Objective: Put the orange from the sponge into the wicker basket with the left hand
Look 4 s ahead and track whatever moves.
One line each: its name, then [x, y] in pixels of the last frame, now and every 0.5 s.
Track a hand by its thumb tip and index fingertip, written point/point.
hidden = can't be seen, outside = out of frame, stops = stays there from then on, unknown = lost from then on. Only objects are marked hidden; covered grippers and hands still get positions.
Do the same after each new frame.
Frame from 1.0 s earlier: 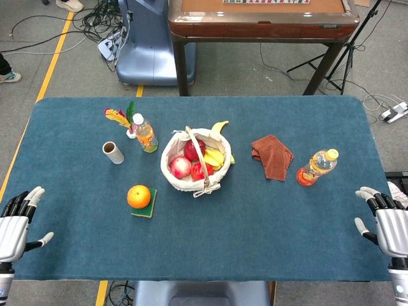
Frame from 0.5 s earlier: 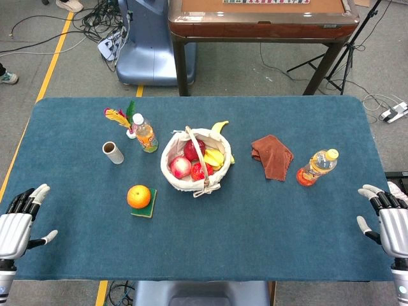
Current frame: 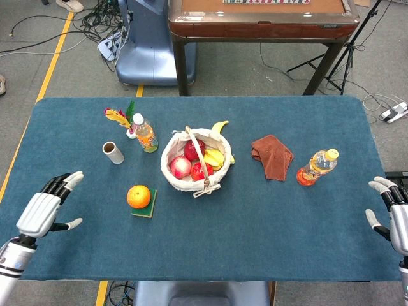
orange: [139, 196] [139, 196] [139, 196] [139, 195] [138, 184] [146, 170] [166, 167] [178, 168] [186, 173]
left robot hand: [82, 220]/[83, 175] [115, 215]/[127, 175] [129, 211]/[141, 177] [136, 208]/[145, 179] [138, 197]/[142, 171] [148, 184]/[149, 156] [167, 181]/[169, 151] [170, 179]/[172, 142] [167, 178]/[167, 134]
right robot hand: [367, 210]/[369, 183] [370, 213]/[372, 185] [371, 214]/[372, 187] [374, 215]/[376, 189] [375, 216]/[377, 189] [373, 216]/[376, 189] [375, 217]/[377, 190] stops

